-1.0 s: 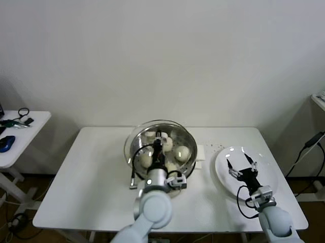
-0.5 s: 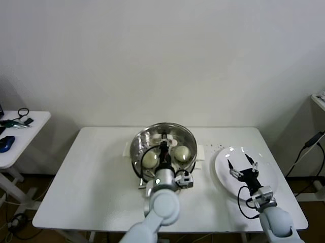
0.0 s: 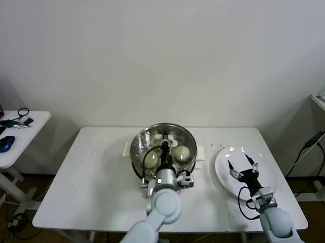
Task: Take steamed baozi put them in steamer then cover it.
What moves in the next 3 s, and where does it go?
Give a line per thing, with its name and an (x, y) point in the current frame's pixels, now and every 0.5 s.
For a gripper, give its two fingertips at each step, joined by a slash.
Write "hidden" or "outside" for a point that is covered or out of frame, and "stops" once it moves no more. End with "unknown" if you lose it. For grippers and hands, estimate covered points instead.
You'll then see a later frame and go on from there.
robot's left gripper: (165, 130)/(165, 132) (165, 131)/(165, 132) (166, 133)/(166, 135) (165, 131)/(165, 136) (156, 127)/(159, 141) (133, 129)/(143, 144) (82, 148)/(104, 156)

